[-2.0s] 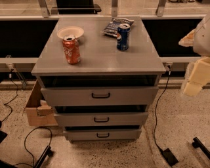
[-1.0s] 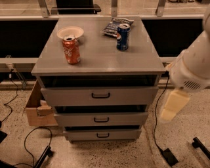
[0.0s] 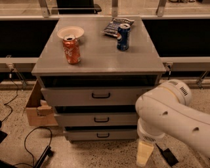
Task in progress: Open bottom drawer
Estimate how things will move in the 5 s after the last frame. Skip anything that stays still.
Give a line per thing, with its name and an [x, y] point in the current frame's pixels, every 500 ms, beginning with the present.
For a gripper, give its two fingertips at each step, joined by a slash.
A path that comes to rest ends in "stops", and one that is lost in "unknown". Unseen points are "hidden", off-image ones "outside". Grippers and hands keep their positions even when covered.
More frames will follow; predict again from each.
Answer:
white gripper with yellow fingers: [141, 165]/[146, 117] [137, 166]/[142, 120] [133, 167]/[138, 130] [128, 167]/[133, 141] [121, 167]/[127, 148] [121, 167]/[127, 147] [120, 167]/[127, 145] [123, 167]/[128, 141] [124, 167]/[128, 138] [125, 165]/[128, 137] [126, 162]/[129, 136]

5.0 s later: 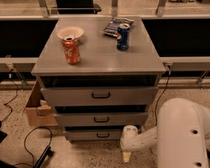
grey drawer with black handle: [103, 134] [103, 134] [103, 134] [103, 134] [103, 134] [103, 136] [103, 140] [103, 139] [103, 139] [103, 142] [103, 146]
white gripper with yellow fingers: [126, 162]/[129, 136] [127, 160]/[129, 134] [127, 157]/[129, 132] [127, 151]/[128, 132] [126, 146]/[128, 131] [127, 144]/[128, 133] [129, 148]/[130, 139] [128, 151]/[130, 139] [127, 155]/[130, 138] [128, 157]/[129, 145] [128, 159]/[129, 152]

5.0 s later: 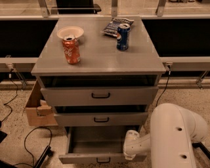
grey drawer with black handle: [103, 146] [103, 147] [103, 147] [103, 147] [103, 147] [103, 147] [103, 147] [103, 146] [103, 145] [103, 147] [103, 153]
white gripper with yellow fingers: [128, 159]/[129, 152] [128, 162]/[129, 154] [128, 161]/[129, 154] [128, 161]/[129, 154] [128, 161]/[129, 154] [128, 161]/[129, 154] [128, 161]/[129, 154] [127, 166]/[129, 151] [127, 167]/[130, 146] [129, 167]/[132, 154] [130, 167]/[131, 166]

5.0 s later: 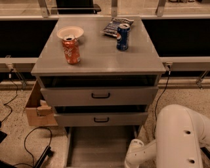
grey drawer with black handle: [103, 153] [103, 153] [103, 153] [103, 153] [103, 153] [103, 153] [103, 153] [103, 153] [103, 156] [103, 158] [103, 158]
white gripper with yellow fingers: [130, 167]/[131, 166] [130, 167]/[131, 166] [130, 167]/[131, 166] [130, 167]/[131, 166] [130, 167]/[131, 166] [129, 167]/[131, 165] [129, 167]/[130, 165] [130, 167]/[132, 160] [132, 167]/[134, 164] [133, 167]/[134, 167] [133, 167]/[134, 167]

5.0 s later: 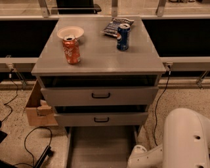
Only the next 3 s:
white gripper with yellow fingers: [133, 167]/[134, 167] [132, 167]/[134, 167] [132, 167]/[133, 167] [132, 167]/[133, 167] [132, 167]/[134, 164] [133, 167]/[134, 152] [137, 167]/[138, 142]

